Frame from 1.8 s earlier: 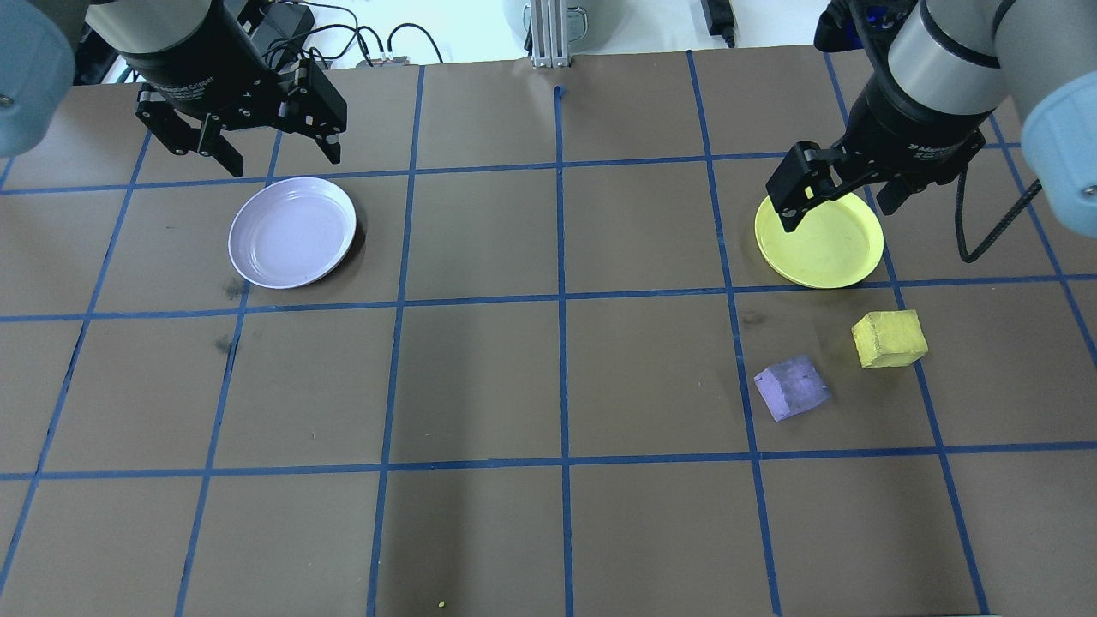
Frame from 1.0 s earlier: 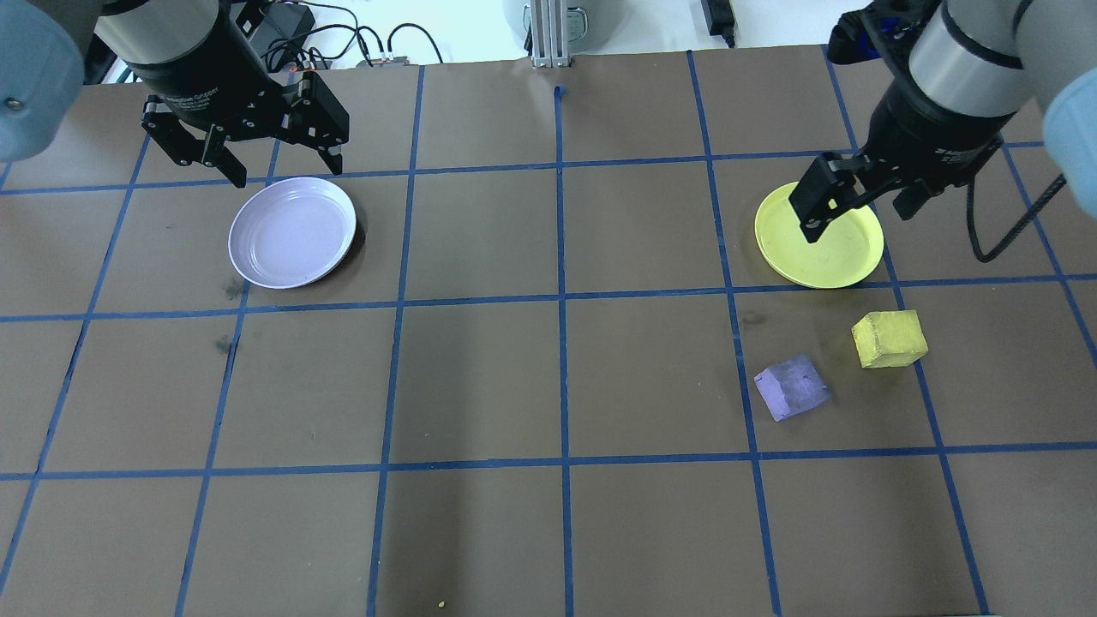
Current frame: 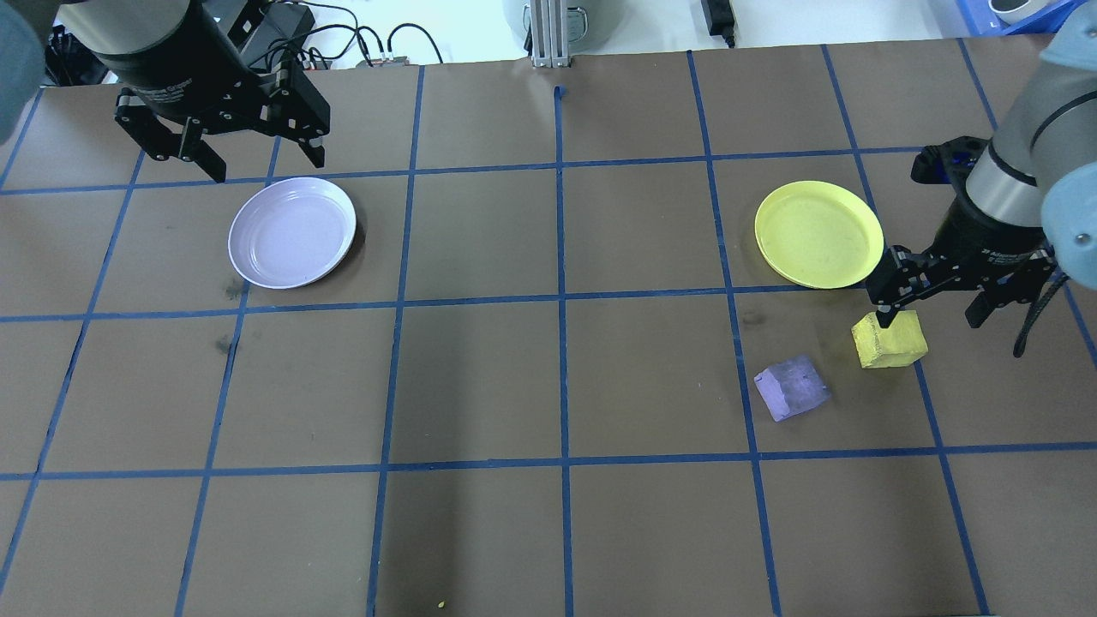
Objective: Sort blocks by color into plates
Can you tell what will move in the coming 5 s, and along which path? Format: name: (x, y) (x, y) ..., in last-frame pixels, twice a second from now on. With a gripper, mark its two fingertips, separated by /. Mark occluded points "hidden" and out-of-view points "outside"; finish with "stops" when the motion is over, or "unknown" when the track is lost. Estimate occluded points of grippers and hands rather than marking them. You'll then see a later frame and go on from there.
yellow foam block: (890, 339) (890, 339) (890, 339) (890, 339) (891, 337) (896, 328) (904, 249) (867, 230) (842, 231) stops
robot's left gripper: (218, 177)/(311, 162) (220, 186)/(311, 168) (215, 206)/(307, 188) (209, 210)/(301, 192) (206, 214)/(299, 197) (202, 215)/(296, 200) (196, 214)/(290, 199) (187, 212)/(280, 195) (177, 214)/(271, 199) stops
robot's right gripper: (883, 331)/(967, 332) (877, 337)/(955, 335) (869, 343)/(939, 334) (864, 351)/(925, 339) (893, 351)/(893, 351) (905, 324)/(905, 324) (909, 254)/(909, 254) (867, 242)/(867, 242) (819, 239)/(875, 221) (814, 239)/(871, 220) (798, 295)/(858, 271)

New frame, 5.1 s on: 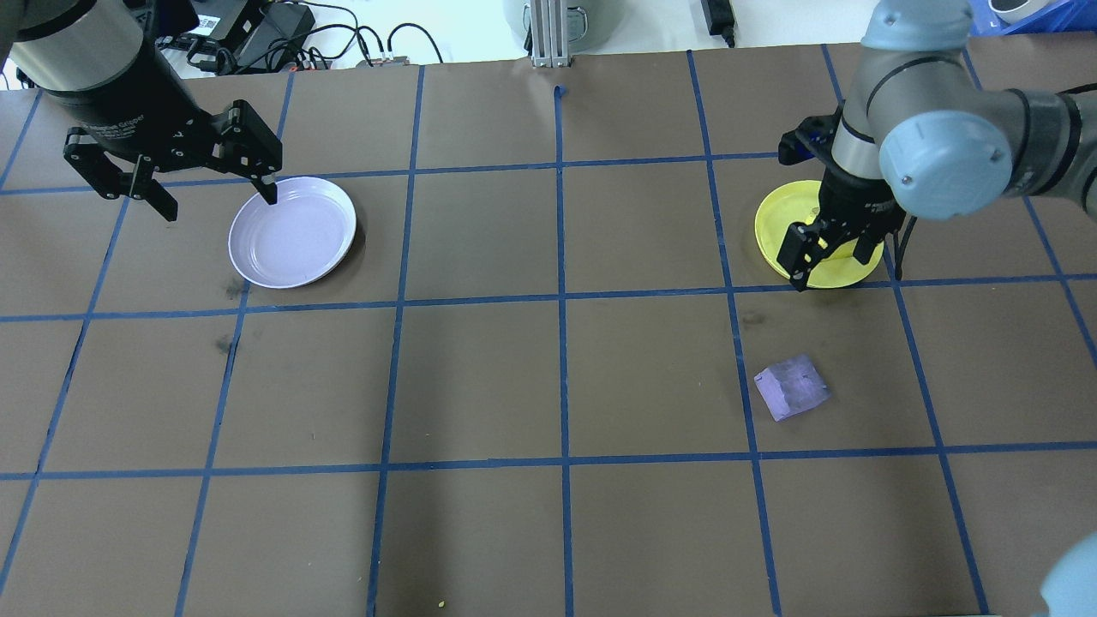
purple foam block: (792, 387) (792, 387) (792, 387) (792, 387) (788, 378) (764, 337) (681, 308) (562, 311) (493, 330) (483, 343) (483, 343)
robot's right gripper: (792, 326)/(851, 303) (774, 384)/(833, 366) (773, 396)/(832, 379) (792, 407)/(804, 404) (793, 399)/(793, 399) (786, 348)/(786, 348) (671, 319)/(671, 319) (524, 328)/(524, 328) (462, 351)/(497, 351) (451, 354)/(519, 354) (459, 343)/(528, 341)

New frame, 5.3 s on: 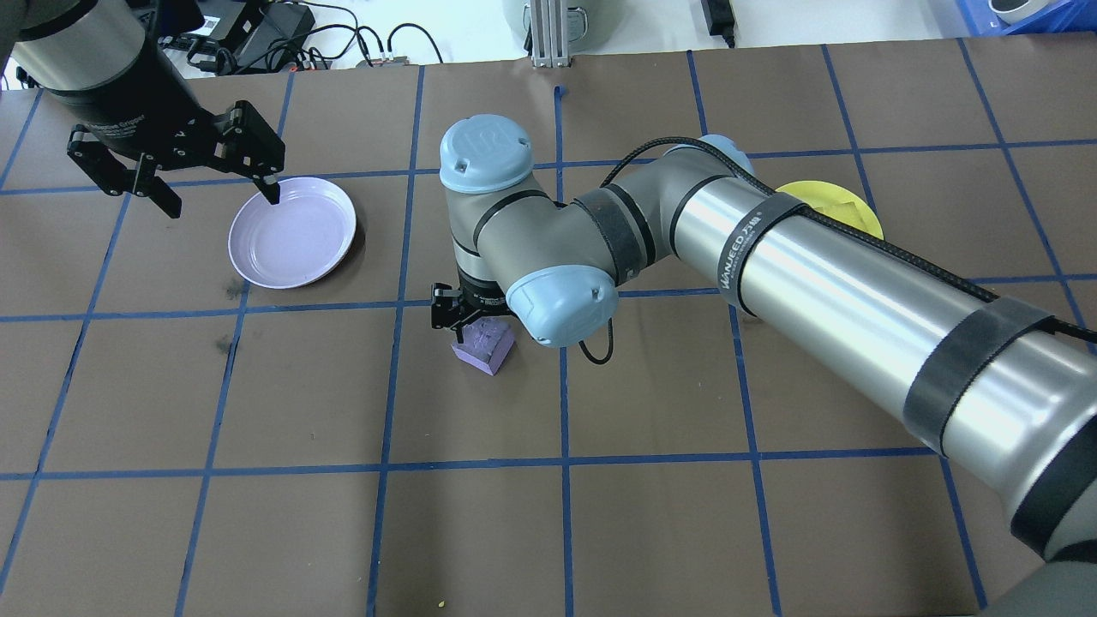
robot's left gripper: (180, 208)/(273, 196) (178, 202)/(270, 205) (218, 211)/(297, 236) (276, 200)/(352, 222) (391, 230)/(452, 258) (427, 280)/(482, 309) (445, 306)/(499, 327) (445, 316)/(501, 333) (448, 323)/(504, 340) (460, 334)/(501, 347) (481, 340)/(482, 340)
robot's right gripper: (474, 328)/(543, 322) (590, 280)/(657, 261) (715, 238)/(786, 212) (761, 229)/(844, 197) (770, 220)/(858, 189) (769, 203)/(864, 187) (784, 197)/(880, 185) (789, 202)/(886, 189) (787, 202)/(883, 190) stops

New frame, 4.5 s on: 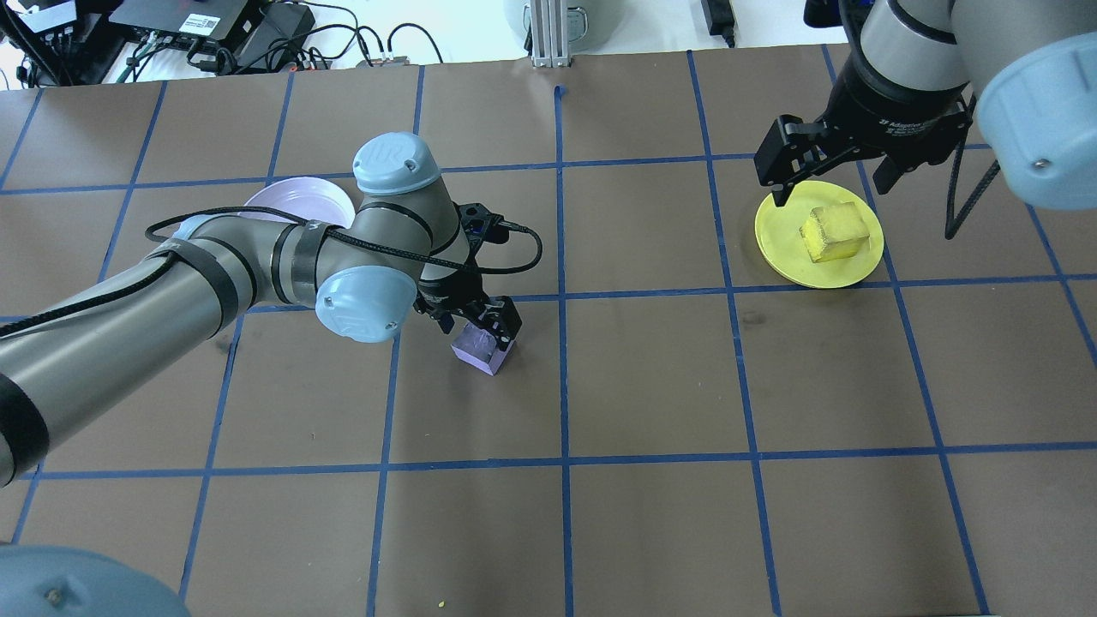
purple foam block: (483, 343) (479, 340) (459, 321) (386, 252) (284, 182) (253, 177) (267, 192) (279, 214) (289, 233) stops
robot's left gripper: (461, 335)/(501, 347) (482, 339)/(482, 339) (469, 327)/(469, 327) (387, 241)/(387, 241) (287, 171)/(287, 171) (247, 170)/(247, 170) (273, 195)/(273, 195) (275, 218)/(292, 218) (258, 223)/(310, 221) (254, 215)/(308, 213) (249, 178)/(309, 176)

